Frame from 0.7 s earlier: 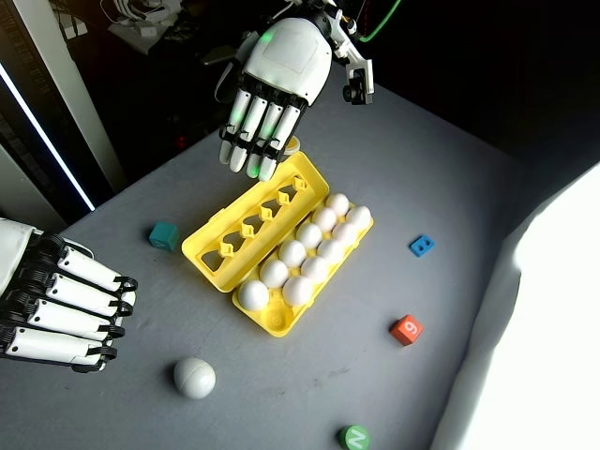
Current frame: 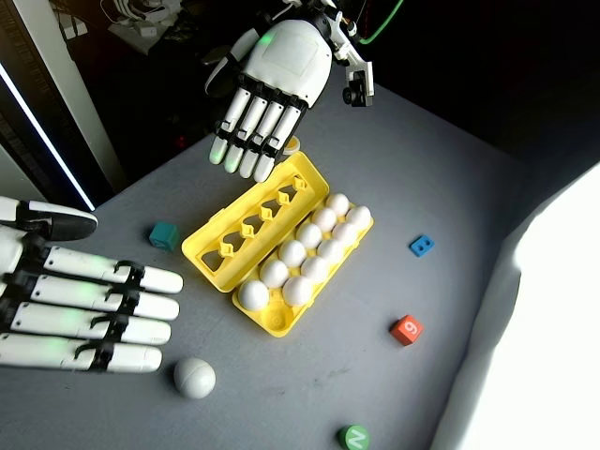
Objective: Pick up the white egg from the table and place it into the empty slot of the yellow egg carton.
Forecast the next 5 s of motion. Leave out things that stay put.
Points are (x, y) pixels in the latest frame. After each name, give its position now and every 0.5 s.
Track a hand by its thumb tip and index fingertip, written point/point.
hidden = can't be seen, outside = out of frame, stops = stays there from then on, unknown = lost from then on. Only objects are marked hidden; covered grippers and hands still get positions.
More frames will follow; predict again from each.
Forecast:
left robot hand: (96, 224)/(181, 283) (127, 264)/(206, 322) (159, 304)/(231, 361) (183, 337)/(248, 392) (182, 344)/(237, 391) (181, 351)/(226, 389) (180, 357)/(219, 386) (193, 352)/(233, 375) (239, 317)/(281, 335) (263, 298)/(303, 310) (264, 294)/(306, 302)

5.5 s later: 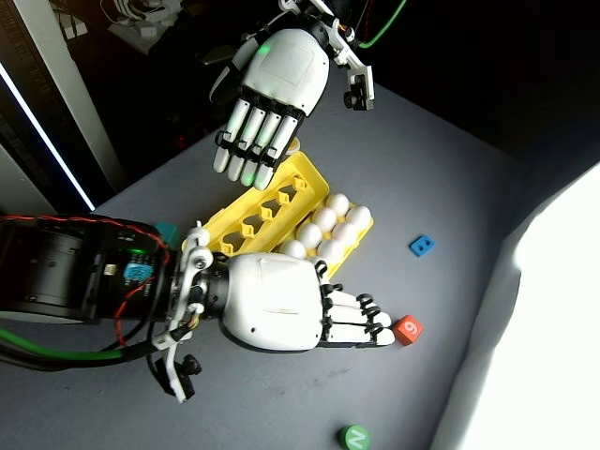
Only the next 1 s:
left robot hand: (258, 289)/(307, 298) (208, 258)/(280, 292) (145, 245)/(227, 296)

